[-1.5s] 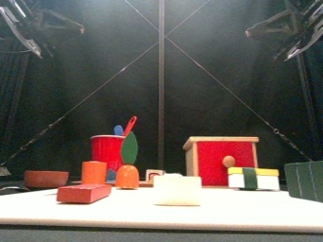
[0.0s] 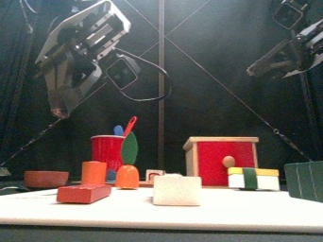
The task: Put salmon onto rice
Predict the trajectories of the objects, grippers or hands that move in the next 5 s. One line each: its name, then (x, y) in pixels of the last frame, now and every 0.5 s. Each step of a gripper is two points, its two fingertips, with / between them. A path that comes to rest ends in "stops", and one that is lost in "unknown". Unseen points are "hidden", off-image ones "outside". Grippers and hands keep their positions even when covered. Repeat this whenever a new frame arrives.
red salmon block: (84, 194) (84, 194) (83, 193) (81, 193) (79, 193) (165, 129) (169, 144) (173, 160) (168, 162) (159, 167) (149, 167)
white rice block: (177, 190) (177, 190) (177, 190) (177, 190) (177, 190) (177, 190) (176, 190) (174, 190) (168, 188) (158, 190) (144, 189)
left gripper: (57, 115)/(62, 116) (64, 160)/(99, 155) (68, 188)/(116, 182) (67, 191)/(107, 190) (67, 195)/(98, 198) (152, 142)/(185, 133) (154, 156)/(188, 149) (157, 169)/(191, 165) (151, 171)/(186, 168) (141, 174)/(188, 171) (131, 164)/(196, 158)
right gripper: (250, 74)/(248, 71) (252, 78)/(251, 75) (254, 83)/(253, 80) (257, 88)/(255, 85) (259, 92)/(258, 89) (261, 95)/(259, 92) (261, 96)/(259, 93) (260, 97)/(258, 94) (261, 98)/(258, 95) stops

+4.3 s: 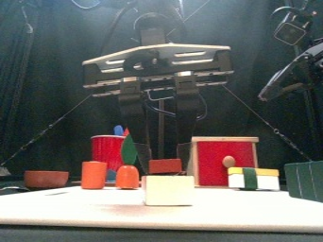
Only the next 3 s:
red salmon block: (166, 167) (147, 167) (151, 167) stops
white rice block: (168, 190) (142, 189) (146, 189) stops
left gripper: (147, 175)/(183, 173) (131, 173)/(198, 168) (133, 148)/(193, 140) (150, 94)/(195, 78) (143, 72)/(165, 51) (117, 64)/(118, 40) (90, 57)/(71, 28)
right gripper: (262, 100)/(259, 96) (262, 100)/(259, 96) (262, 100)/(259, 97) (261, 98)/(258, 95) (253, 68)/(250, 64) (247, 56)/(245, 53) (242, 45)/(240, 41)

